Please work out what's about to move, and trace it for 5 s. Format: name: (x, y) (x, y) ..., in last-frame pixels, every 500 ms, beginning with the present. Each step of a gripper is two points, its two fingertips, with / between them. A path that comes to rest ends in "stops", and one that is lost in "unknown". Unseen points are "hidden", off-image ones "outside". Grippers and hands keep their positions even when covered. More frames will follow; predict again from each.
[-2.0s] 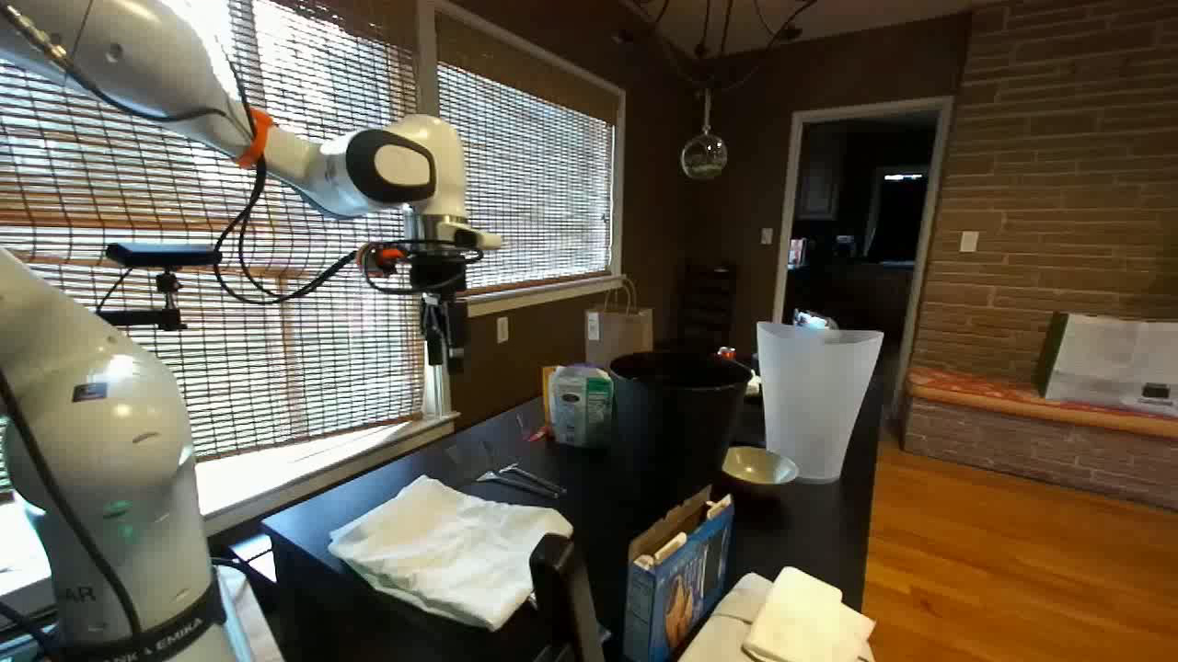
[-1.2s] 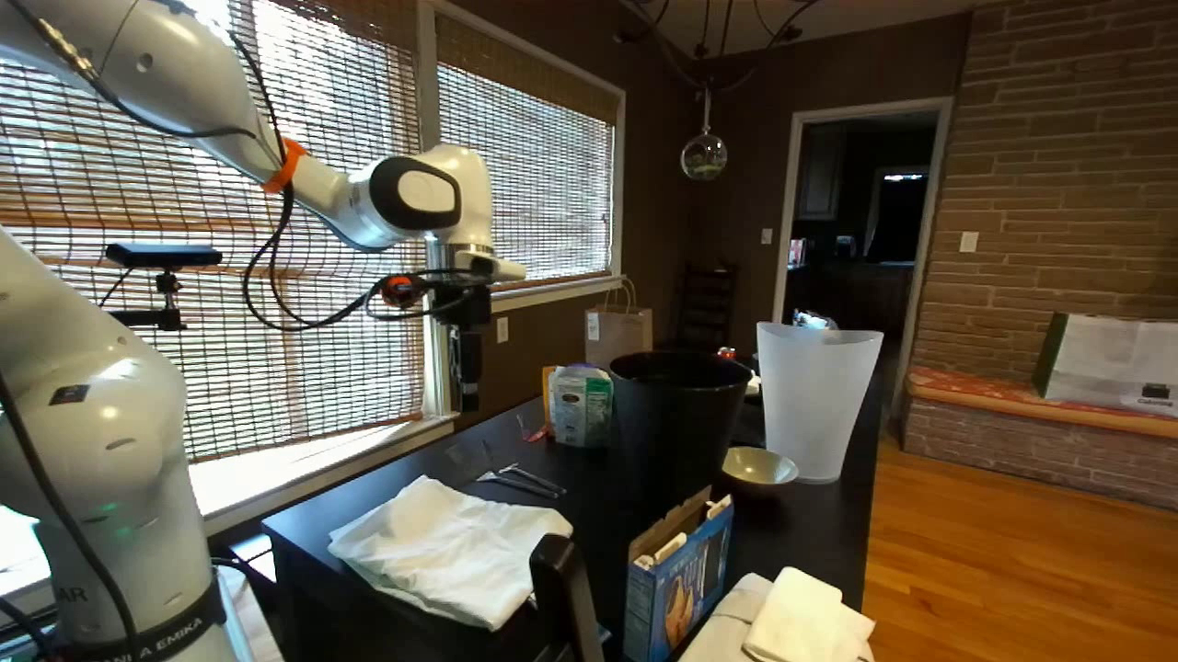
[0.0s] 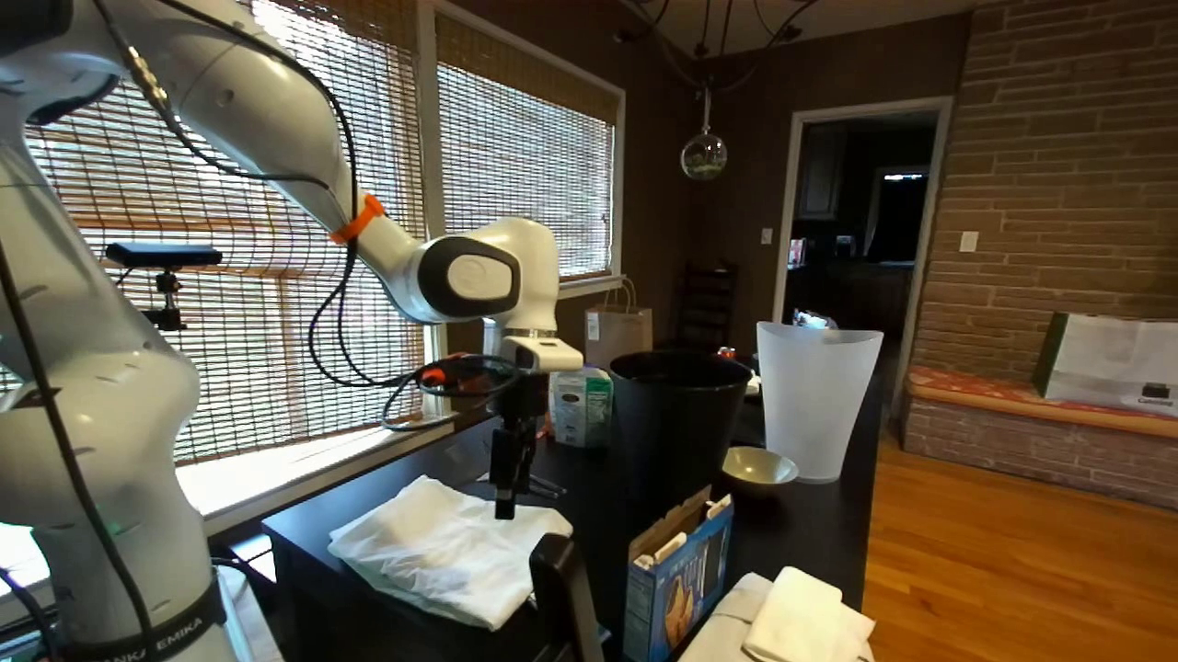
blue wrapped snack bar: (569, 618) (569, 618) (569, 618) (569, 618) (569, 618) (569, 618) (569, 618) (569, 618) (568, 613) (566, 581) (577, 513)
gripper: (507, 517)/(522, 494) (552, 541)/(560, 505) (572, 592)/(575, 550) (586, 625)/(590, 580) (582, 640)/(589, 595) (593, 641)/(600, 597) (598, 646)/(603, 610) (608, 632)/(609, 618) (610, 623)/(610, 622) (605, 595)/(605, 595) (618, 518)/(618, 518)

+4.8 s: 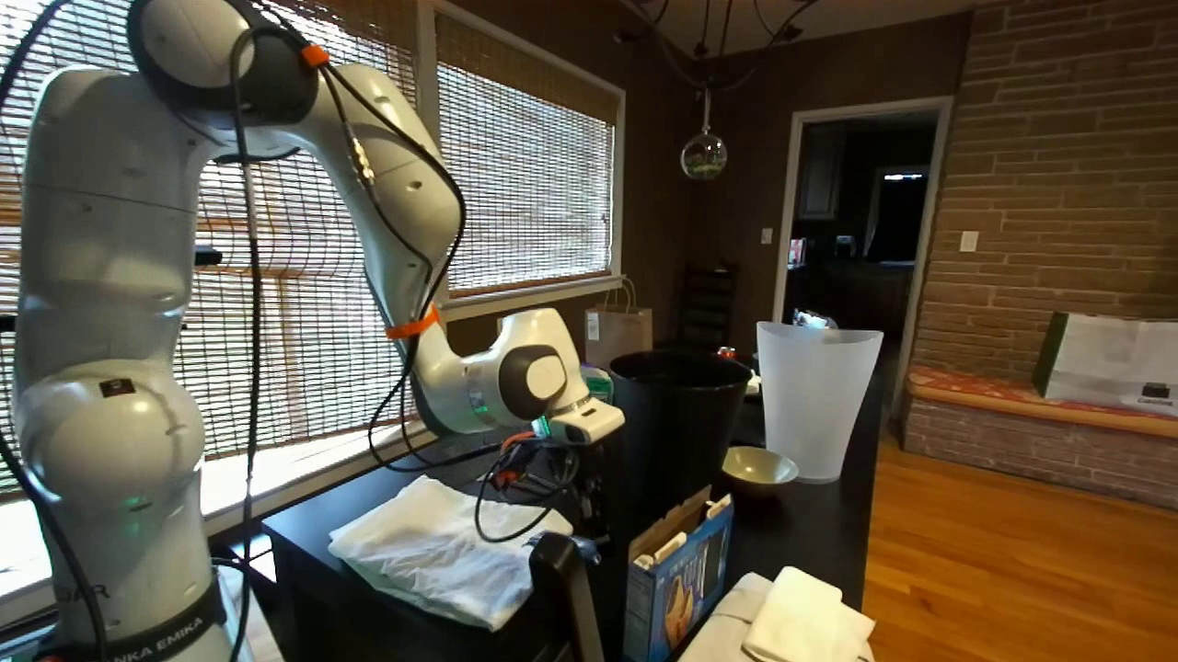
blue wrapped snack bar: (565, 546) (594, 462) (639, 412) (672, 420) (690, 451) (699, 477) (698, 496) (694, 508) (690, 522) (692, 529) (694, 533)
gripper: (611, 552)/(611, 552) (637, 461)/(637, 461) (690, 388)/(689, 388) (723, 385)/(723, 385) (737, 415)/(737, 415) (745, 440)/(744, 440) (744, 460)/(744, 460) (738, 474)/(738, 474) (735, 485)/(735, 485) (731, 491)/(730, 491) (729, 491)/(724, 495)

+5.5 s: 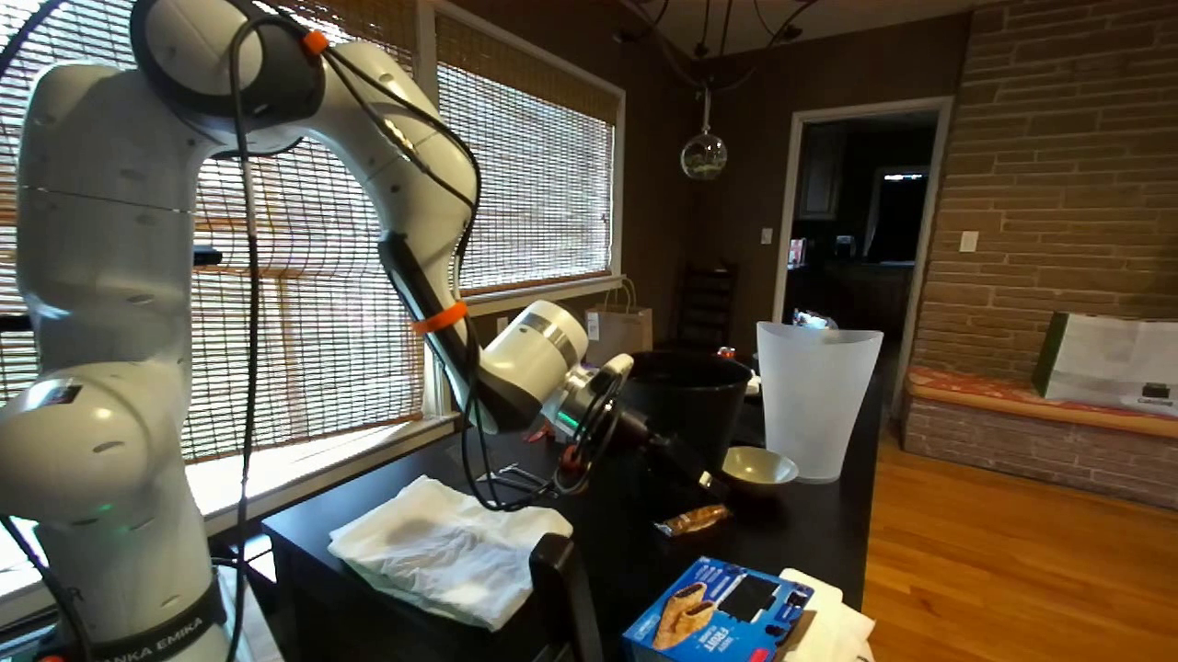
gripper: (725, 494)/(723, 496) (733, 513)/(723, 516) (740, 513)/(726, 515) (781, 546)/(753, 541) (780, 620)/(742, 591) (812, 600)/(763, 564) (838, 631)/(782, 596) (775, 623)/(725, 575) (781, 638)/(724, 578) (795, 646)/(741, 586) (778, 623)/(754, 596)

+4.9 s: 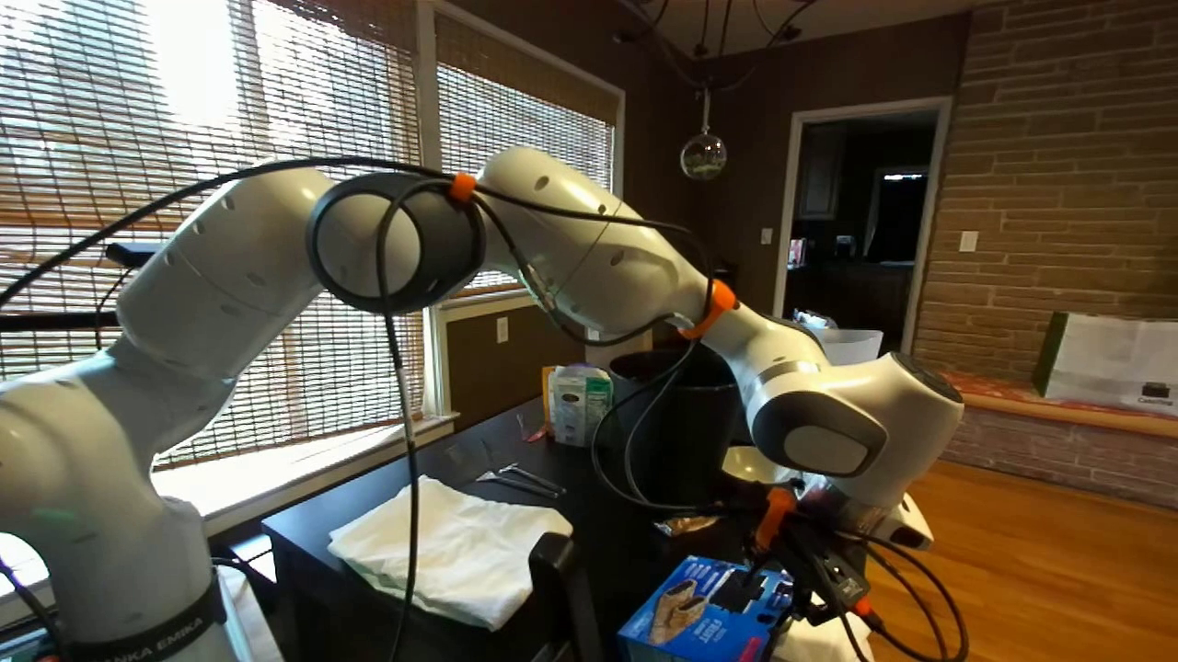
blue cardboard snack box: (710, 622) (705, 617) (699, 612) (714, 599) (705, 596) (699, 593) (696, 591) (698, 589) (703, 587) (707, 582) (710, 575)
gripper: (781, 626)/(749, 590) (768, 616)/(765, 613) (765, 599)/(765, 598) (767, 556)/(767, 555) (752, 548)/(751, 547) (738, 537)/(738, 537) (732, 528)/(732, 528) (726, 526)/(725, 526) (728, 513)/(727, 513) stops

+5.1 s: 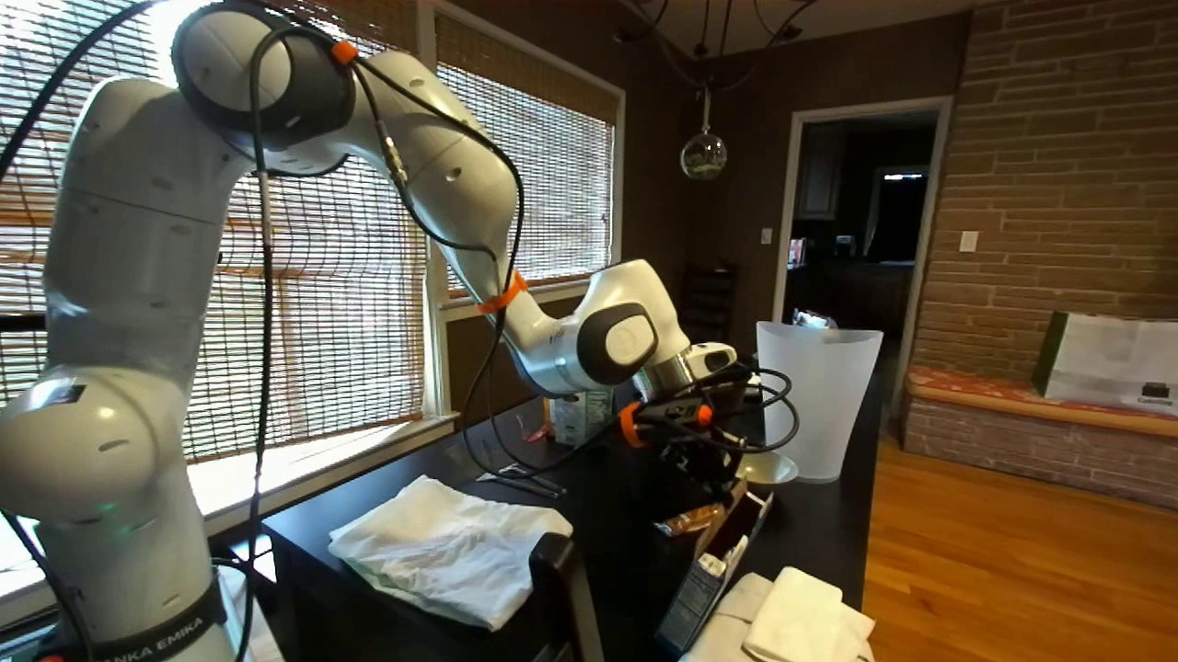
blue cardboard snack box: (710, 574) (707, 576) (705, 577) (704, 576) (702, 576) (701, 575) (701, 574) (705, 575) (731, 598) (745, 610) (745, 610)
gripper: (728, 503)/(728, 503) (723, 502)/(723, 502) (714, 502)/(714, 502) (711, 501)/(711, 501) (708, 501)/(707, 501) (705, 499)/(704, 499) (706, 498)/(702, 500) (716, 491)/(688, 502) (717, 482)/(670, 501) (722, 489)/(674, 502) (749, 506)/(699, 510)

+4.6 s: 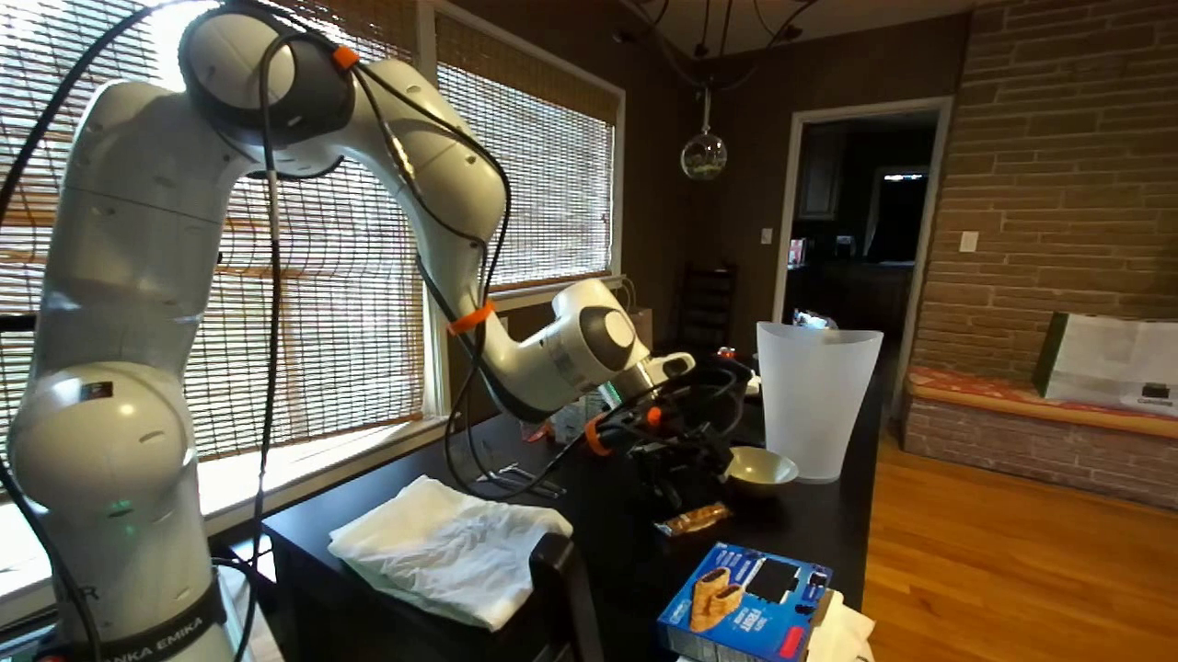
blue cardboard snack box: (745, 610) (745, 610) (745, 610) (745, 610) (745, 610) (744, 610) (737, 610) (729, 603) (719, 590) (707, 575) (691, 565)
gripper: (728, 495)/(680, 505) (749, 506)/(699, 509) (763, 533)/(711, 521) (831, 575)/(765, 550) (828, 608)/(764, 567) (825, 621)/(764, 573) (810, 619)/(775, 589) (794, 598)/(791, 596) (781, 561)/(780, 561) (754, 533)/(753, 533) (731, 540)/(730, 540)

